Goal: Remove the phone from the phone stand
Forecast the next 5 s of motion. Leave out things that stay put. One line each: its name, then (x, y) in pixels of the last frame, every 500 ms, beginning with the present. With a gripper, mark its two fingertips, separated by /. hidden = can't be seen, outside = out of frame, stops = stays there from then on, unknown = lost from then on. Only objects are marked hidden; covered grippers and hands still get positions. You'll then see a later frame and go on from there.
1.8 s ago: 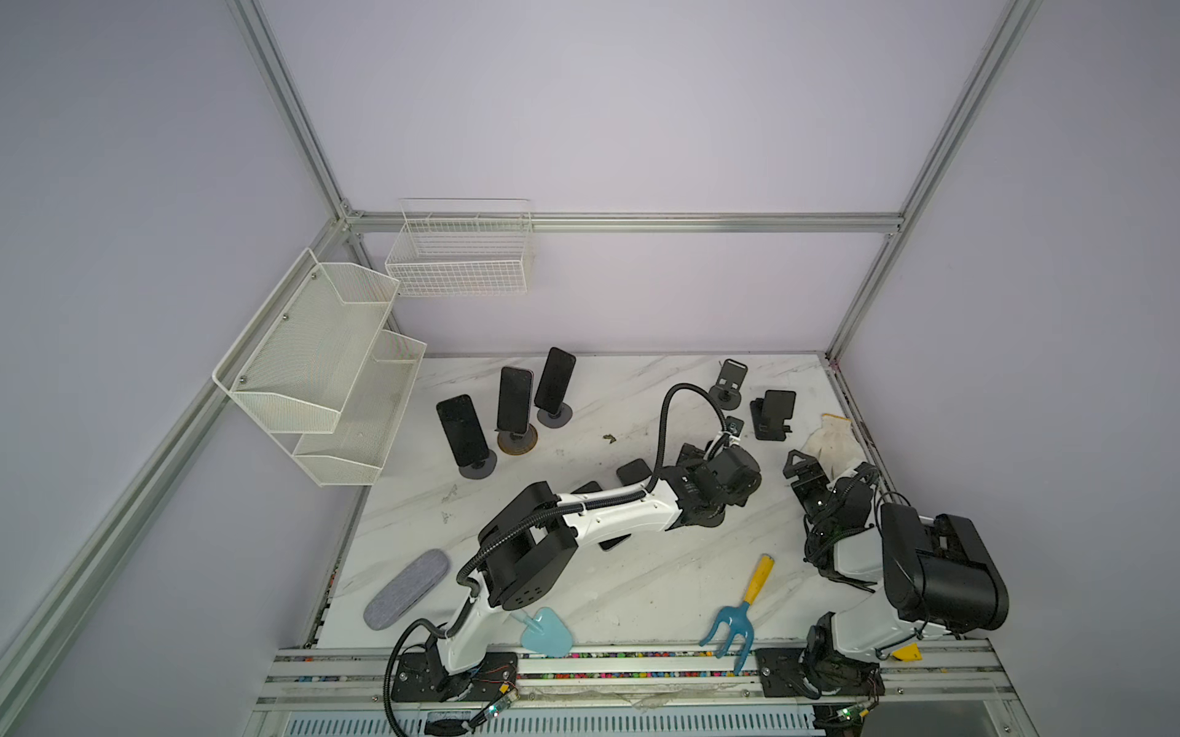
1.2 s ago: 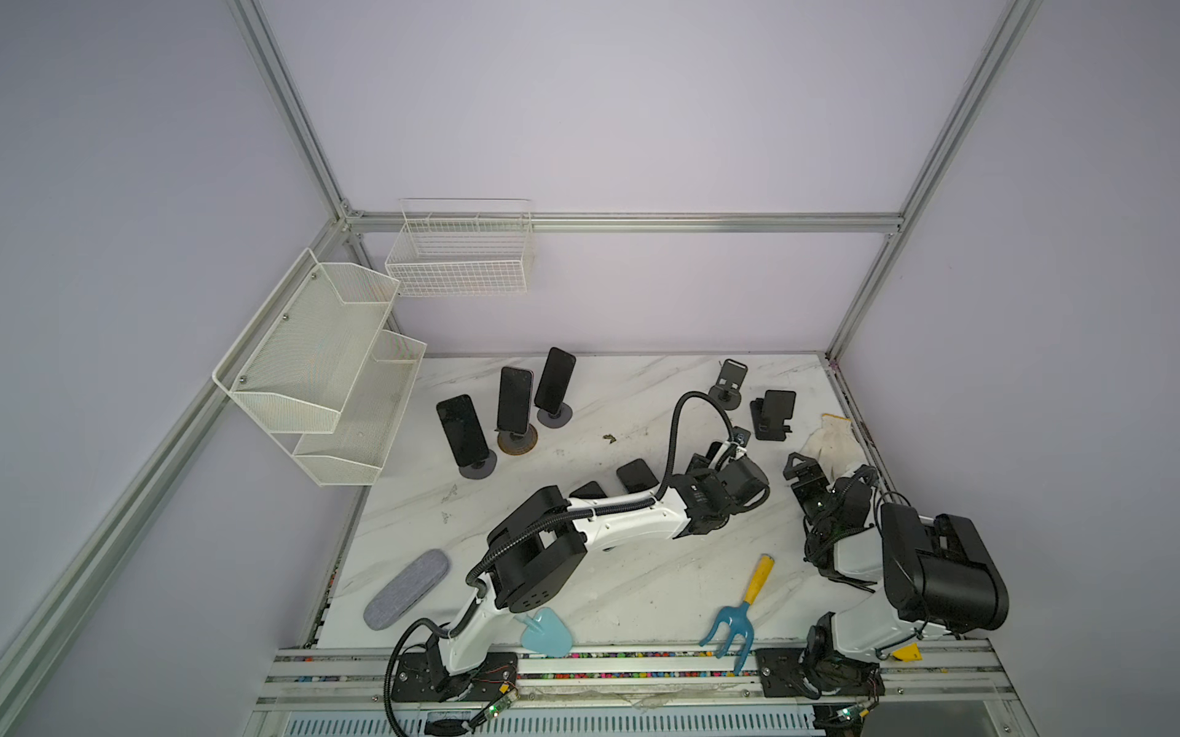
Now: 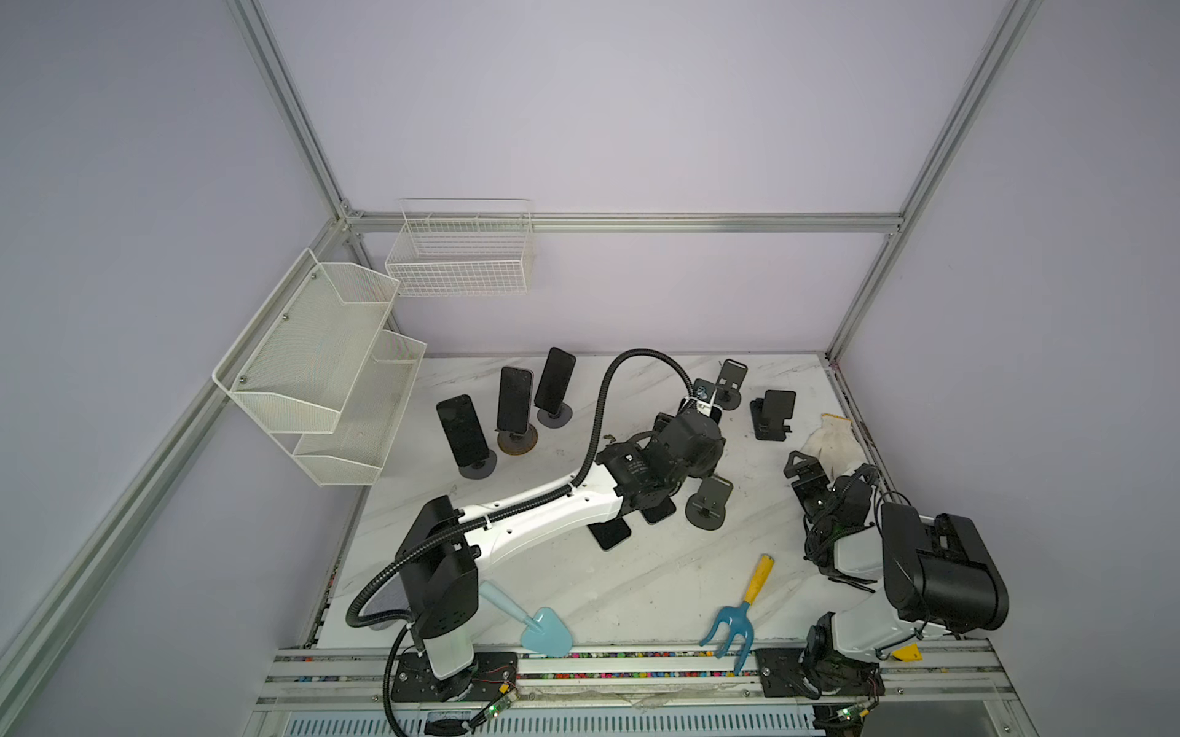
black smartphone: (675, 446) (584, 481) (538, 526) (537, 542) stops
robot's left gripper: (678, 421)/(714, 436) (562, 465)/(596, 468) (512, 523)/(547, 520) (518, 535)/(551, 532) (527, 533)/(560, 530) (526, 532)/(562, 528) (520, 536)/(560, 532) (500, 516)/(545, 510) (439, 478)/(496, 469) (427, 450)/(479, 433) (434, 421)/(482, 408)
robot's right gripper: (793, 453)/(808, 483) (793, 451)/(809, 481) (793, 451)/(808, 481) (792, 451)/(808, 481) (792, 451)/(808, 481) (792, 451)/(808, 481) (792, 451)/(808, 481) (792, 451)/(808, 481) (778, 446)/(798, 474) (765, 439)/(790, 465) (763, 438)/(789, 464)

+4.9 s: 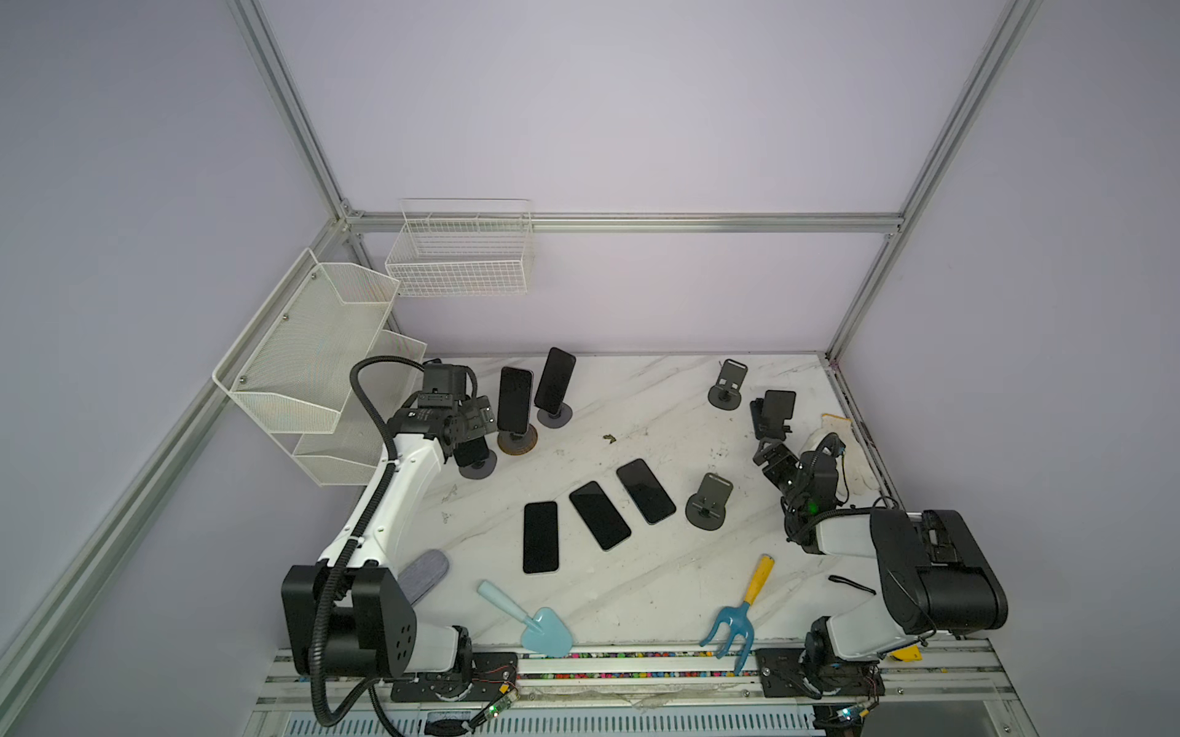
black smartphone: (463, 429) (463, 429) (463, 429) (463, 429) (464, 431) (465, 434) (462, 426) (482, 426) (517, 430) (559, 446) (574, 439)
robot's left gripper: (434, 430)/(482, 416) (422, 393)/(471, 382) (430, 403)/(475, 392) (436, 415)/(478, 405) (446, 422)/(478, 413) (447, 425)/(478, 416) (444, 420)/(476, 410) (451, 411)/(484, 399) (502, 414)/(535, 408) (549, 427)/(581, 430) (566, 420)/(595, 427)

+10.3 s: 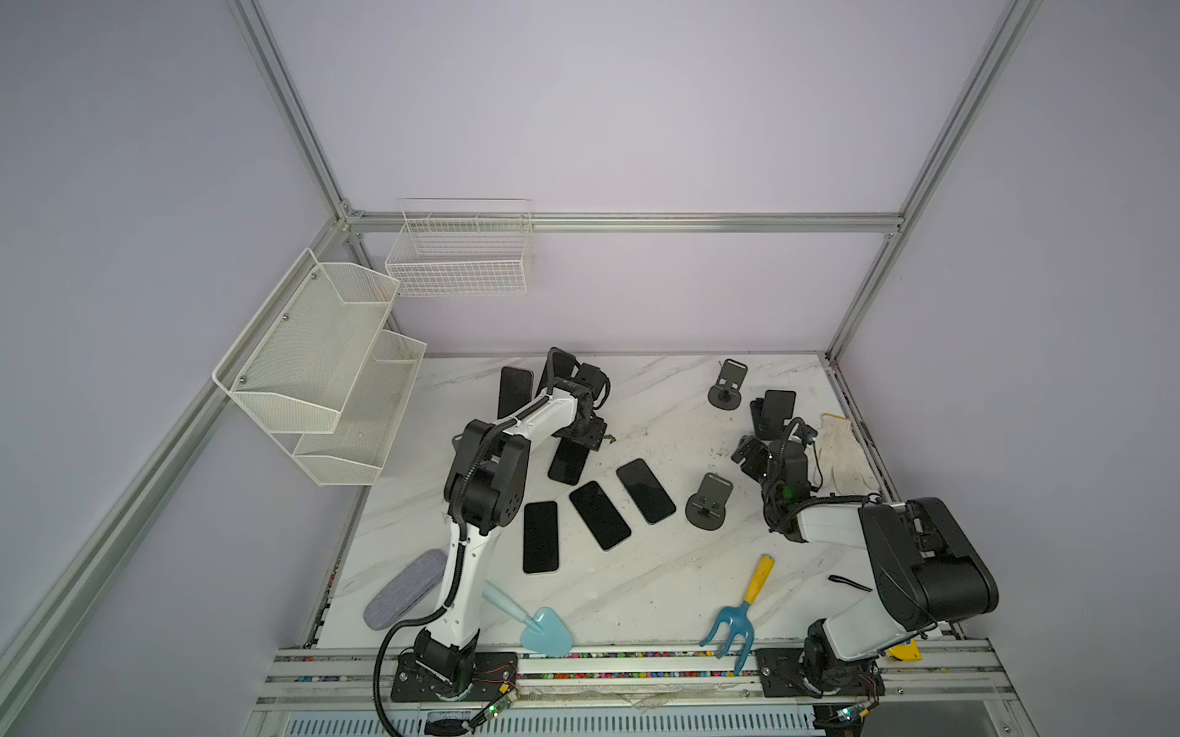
robot's left gripper: (566, 434)/(594, 443) (566, 434)/(594, 443) (571, 438)/(599, 447) (572, 438)/(600, 447) (573, 437)/(601, 446) (579, 420)/(610, 429) (566, 415)/(607, 417) (553, 449)/(594, 446) (546, 452)/(590, 451) (509, 368)/(556, 370) (501, 360)/(545, 364)
robot's right gripper: (743, 438)/(776, 462) (743, 437)/(776, 460) (743, 436)/(776, 459) (744, 436)/(777, 459) (743, 436)/(777, 460) (739, 438)/(774, 460) (738, 438)/(773, 460) (745, 440)/(779, 465) (743, 389)/(776, 413) (737, 377)/(772, 397) (724, 382)/(760, 394)

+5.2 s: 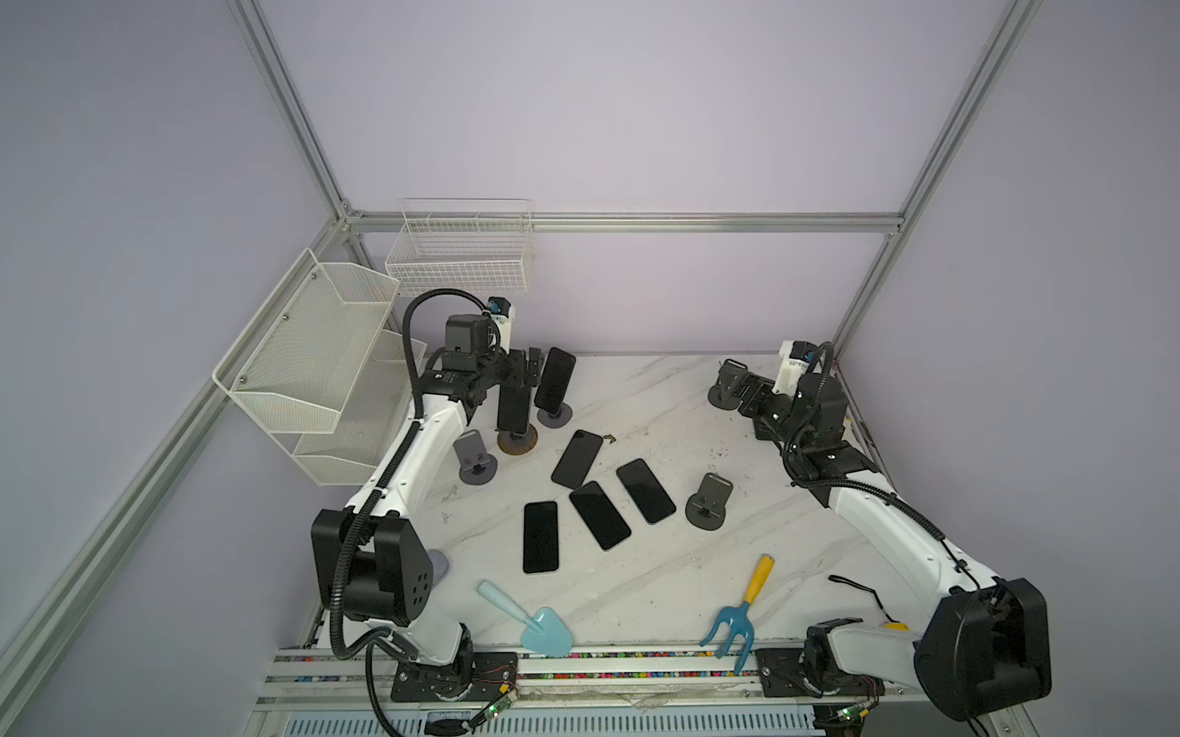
black smartphone: (514, 400) (514, 400) (514, 400) (514, 400) (514, 400) (514, 400) (514, 400) (516, 403) (532, 400) (565, 401) (597, 411)
robot's left gripper: (498, 352)/(543, 357) (496, 372)/(538, 376) (497, 382)/(538, 386) (502, 389)/(538, 393) (502, 383)/(538, 388) (504, 388)/(540, 394) (506, 389)/(535, 394) (507, 391)/(535, 396) (518, 386)/(548, 395) (560, 383)/(590, 395) (590, 395)/(618, 406)

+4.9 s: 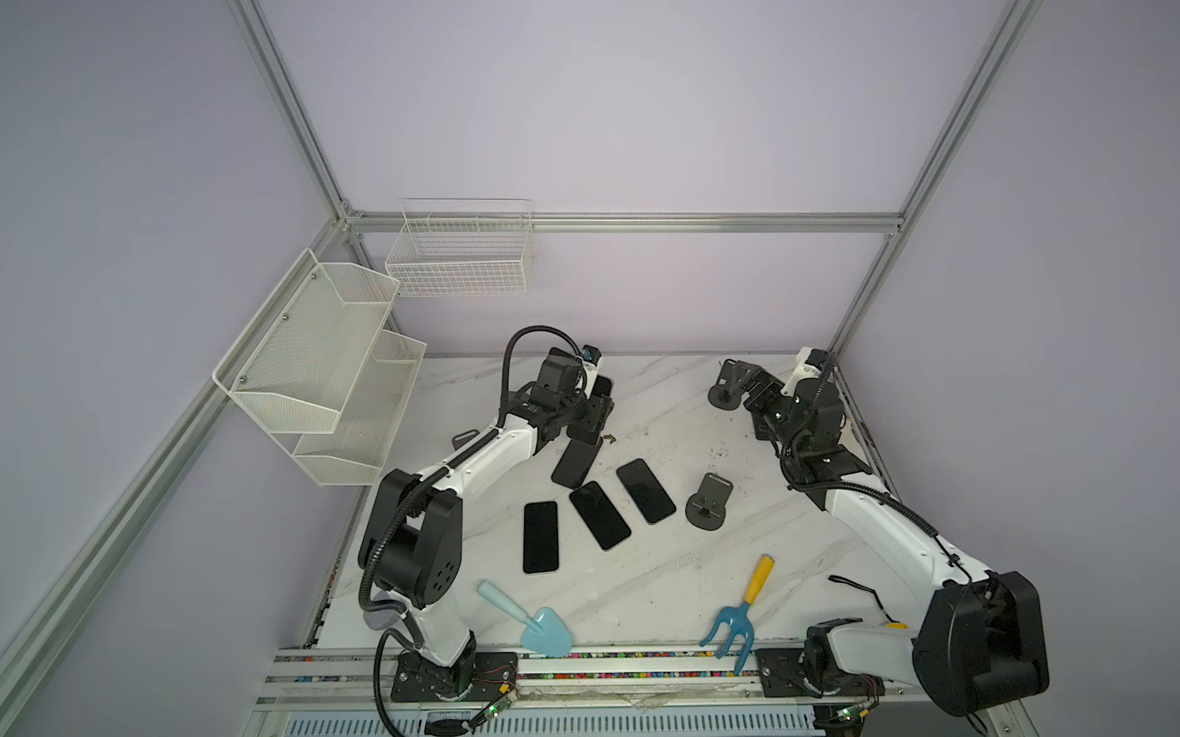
black smartphone: (592, 409) (627, 420) (628, 427) (630, 432) (631, 442) (628, 454) (625, 466) stops
black smartphone: (645, 490) (645, 490) (645, 490) (647, 491) (652, 501) (657, 509) stops
robot's left gripper: (584, 394)/(612, 405) (619, 405)/(645, 416) (622, 416)/(646, 427) (623, 416)/(648, 427) (622, 426)/(647, 438) (634, 439)/(658, 452) (621, 449)/(647, 464) (619, 454)/(645, 468) (618, 451)/(647, 467) (619, 398)/(655, 417) (555, 382)/(597, 393)
robot's right gripper: (737, 363)/(768, 384) (736, 365)/(768, 386) (734, 373)/(767, 394) (732, 374)/(764, 395) (730, 376)/(762, 396) (725, 379)/(756, 399) (721, 381)/(753, 401) (719, 383)/(750, 402) (718, 384)/(750, 403) (710, 388)/(741, 407) (705, 390)/(737, 407)

